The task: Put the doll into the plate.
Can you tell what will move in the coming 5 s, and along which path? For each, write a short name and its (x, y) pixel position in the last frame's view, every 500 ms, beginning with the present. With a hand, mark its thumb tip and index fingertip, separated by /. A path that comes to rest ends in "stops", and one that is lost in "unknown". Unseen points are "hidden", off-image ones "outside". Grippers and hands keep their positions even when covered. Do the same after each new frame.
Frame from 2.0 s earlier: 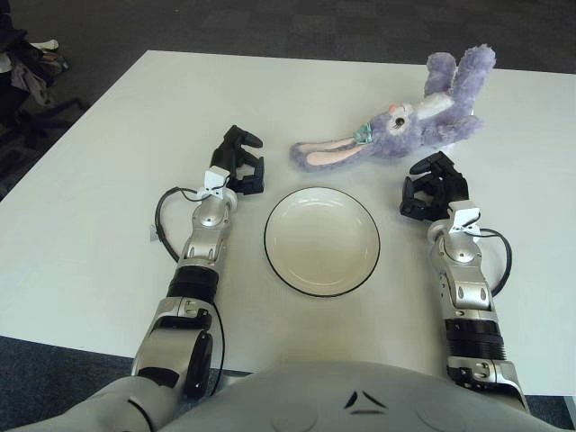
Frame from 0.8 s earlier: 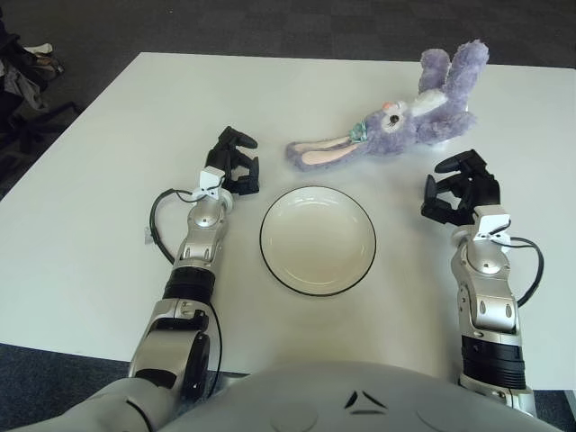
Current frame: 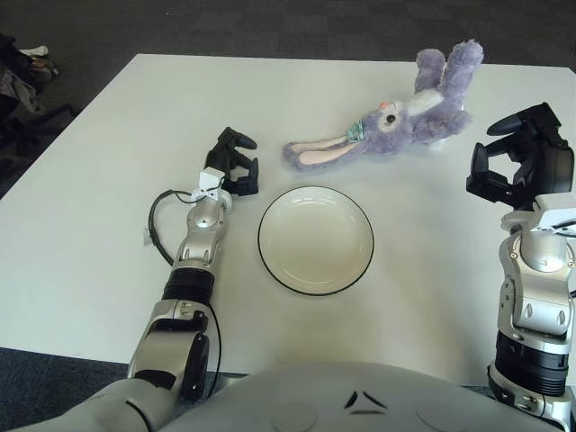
hand on the right: (478, 143)/(487, 132) (466, 136)/(497, 110) (449, 150)/(503, 77) (446, 159)/(490, 70) (449, 158)/(477, 62) (440, 158)/(450, 67) (429, 158)/(431, 74) (420, 150)/(421, 70) (417, 148)/(416, 70) (417, 147)/(411, 75) (413, 147)/(407, 76)

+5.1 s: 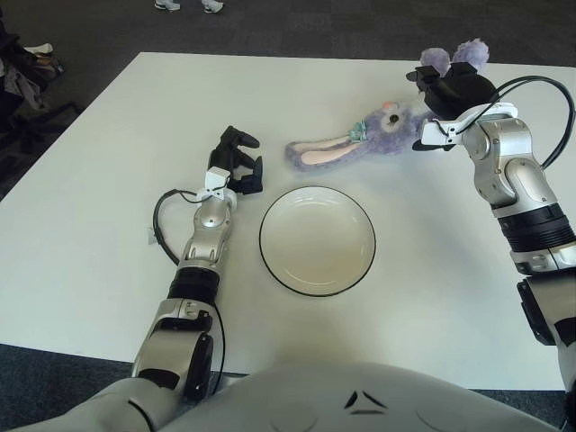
purple plush rabbit doll: (403, 119) (403, 119) (403, 119) (403, 118) (403, 118) (402, 118) (404, 118) (406, 118) (409, 119) (412, 118) (415, 116)
hand on the right: (412, 147)/(406, 76) (404, 153)/(397, 81) (406, 154)/(396, 85) (405, 157)/(395, 93) (403, 159)/(394, 100) (402, 160)/(395, 101) (404, 159)/(400, 102) (406, 158)/(405, 103) (407, 157)/(411, 104) (407, 155)/(415, 103) (408, 153)/(421, 99)

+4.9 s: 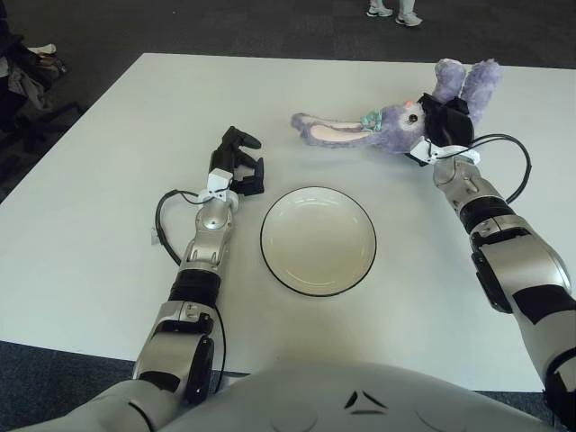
purple plush rabbit doll: (414, 117) (417, 111) (404, 108) (389, 114) (374, 119) (355, 135) (332, 167) (309, 199) (295, 219) (294, 222) (294, 224)
hand on the right: (407, 154)/(419, 101) (410, 149)/(428, 93) (404, 146)/(422, 85) (399, 149)/(408, 83) (393, 153)/(394, 80) (386, 159)/(376, 84) (375, 170)/(352, 98) (365, 180)/(327, 111) (358, 188)/(312, 121) (358, 193)/(311, 125) (358, 195)/(311, 128)

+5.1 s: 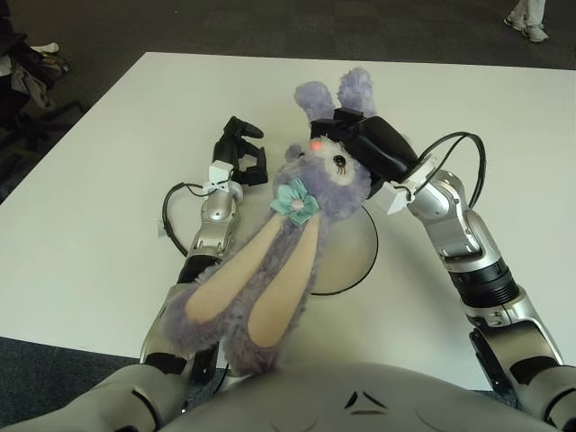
purple plush rabbit doll: (293, 224) (293, 229) (298, 230) (299, 222) (297, 211) (297, 210) (299, 214) (301, 216) (304, 219) (313, 226) (319, 232)
hand on the left: (263, 148)/(263, 136) (264, 148)/(264, 136) (265, 148)/(265, 136) (265, 149)/(265, 136) (265, 149)/(265, 136) (266, 149)/(266, 137) (267, 149)/(267, 138) (269, 150)/(268, 138) (269, 150)/(268, 137) (273, 150)/(270, 137) (275, 150)/(271, 138)
hand on the right: (358, 195)/(311, 129) (360, 200)/(311, 133) (364, 205)/(318, 139) (365, 207)/(324, 137) (363, 209)/(328, 133) (363, 212)/(327, 136) (366, 215)/(322, 144) (368, 220)/(319, 150) (372, 226)/(318, 154) (378, 234)/(317, 156) (385, 237)/(318, 153)

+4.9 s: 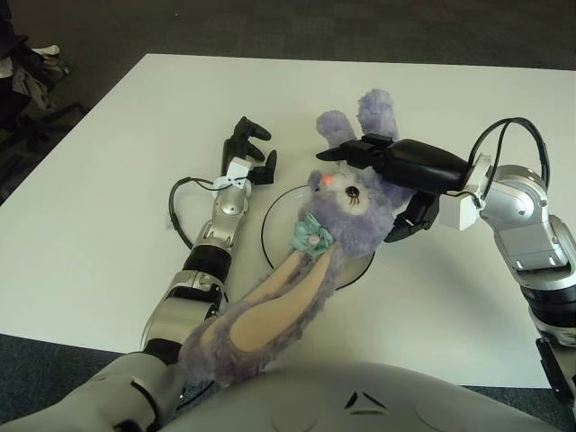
purple plush rabbit doll: (318, 231) (323, 237) (329, 241) (330, 240) (330, 242) (332, 243) (335, 244) (335, 247) (342, 245) (347, 245) (348, 245)
hand on the right: (384, 240)/(317, 158) (389, 225)/(323, 141) (393, 220)/(331, 144) (399, 222)/(332, 141) (403, 224)/(332, 133) (410, 213)/(347, 116) (430, 171)/(405, 69) (432, 143)/(419, 32) (492, 138)/(417, 63) (527, 135)/(416, 81) (527, 136)/(416, 82)

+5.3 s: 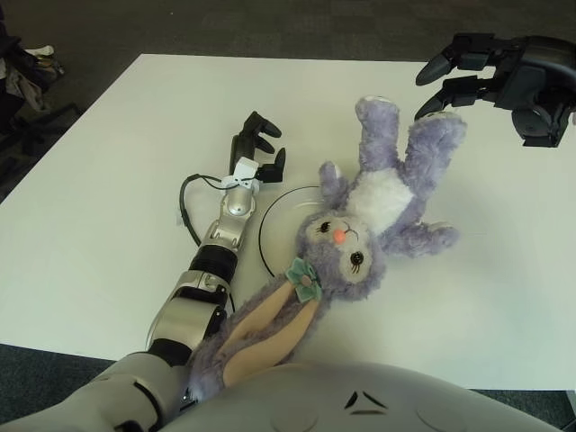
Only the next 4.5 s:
purple plush rabbit doll: (348, 245) (348, 245) (349, 244) (349, 244) (345, 244) (328, 245) stops
hand on the right: (527, 136)/(417, 83) (527, 136)/(417, 83) (500, 141)/(415, 88) (473, 146)/(413, 93) (441, 151)/(409, 97) (399, 155)/(400, 96) (392, 151)/(395, 97) (392, 152)/(393, 100) (392, 153)/(390, 103) (387, 153)/(384, 105)

